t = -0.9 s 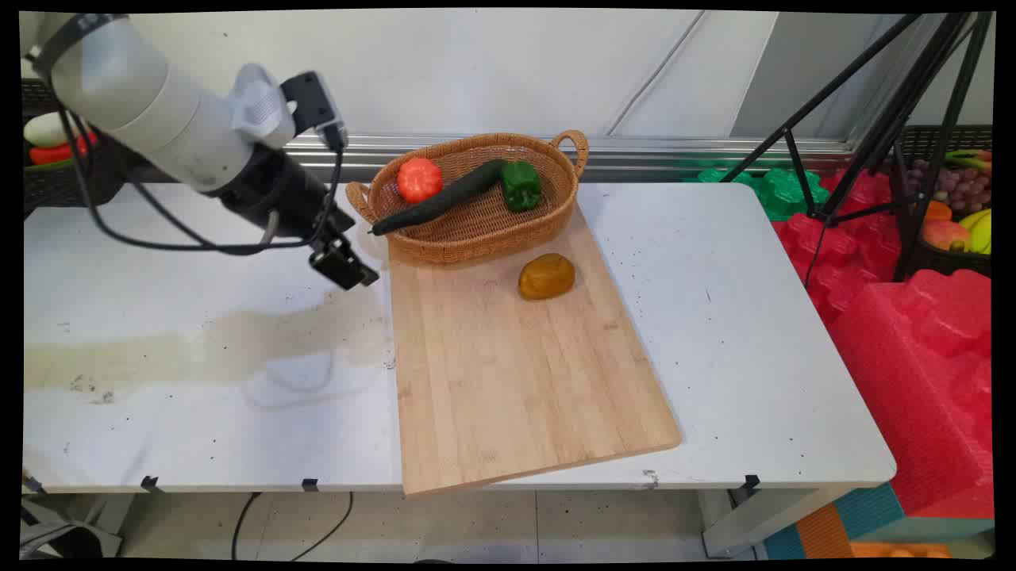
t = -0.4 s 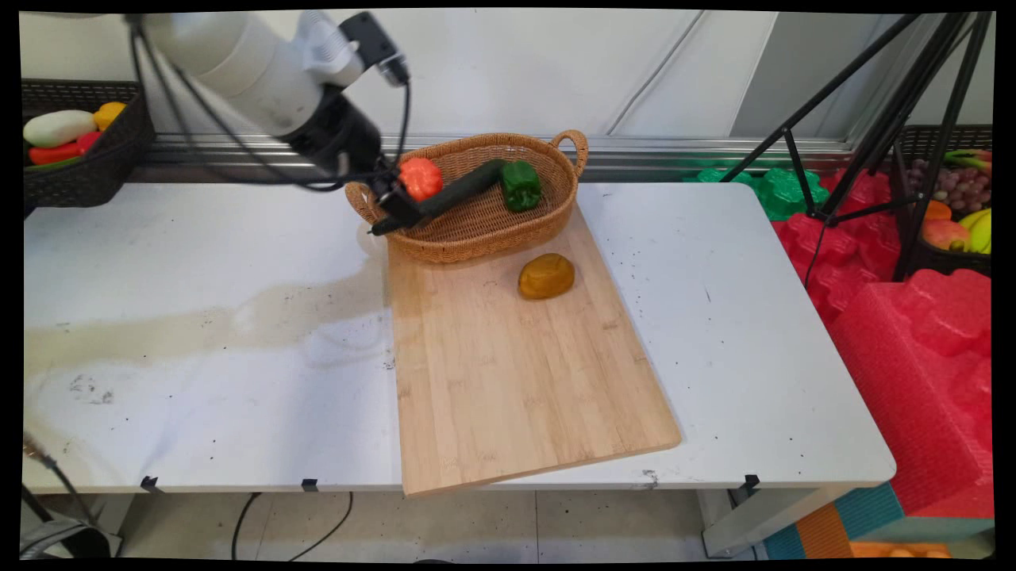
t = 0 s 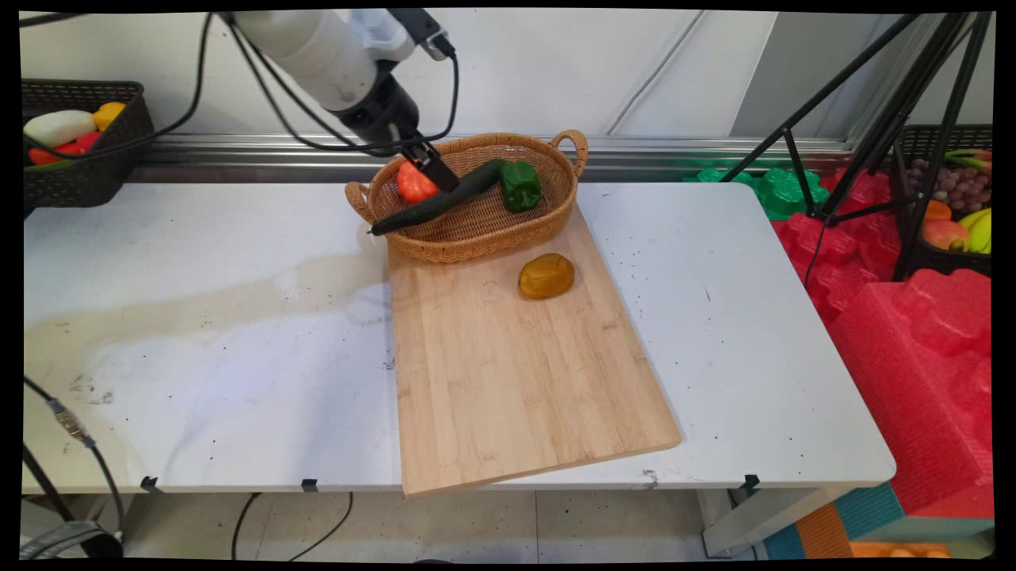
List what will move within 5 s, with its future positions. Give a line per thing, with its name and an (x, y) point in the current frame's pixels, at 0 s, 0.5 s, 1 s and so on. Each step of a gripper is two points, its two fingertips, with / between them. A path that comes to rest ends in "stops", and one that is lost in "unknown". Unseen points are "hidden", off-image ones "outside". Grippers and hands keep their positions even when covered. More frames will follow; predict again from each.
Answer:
dark green cucumber: (443, 198) (443, 198) (443, 197) (442, 194) (441, 192) (446, 202) (450, 213) (455, 224) (477, 271) (504, 303) (514, 319)
black robot gripper: (449, 192)/(454, 181) (454, 199)/(448, 184) (453, 203)/(444, 187) (448, 206)/(440, 189) (443, 209)/(437, 192) (440, 223)/(438, 205) (436, 240)/(441, 220) (432, 256)/(443, 235) (449, 309)/(463, 285) (482, 340)/(489, 314) (495, 354)/(495, 327)

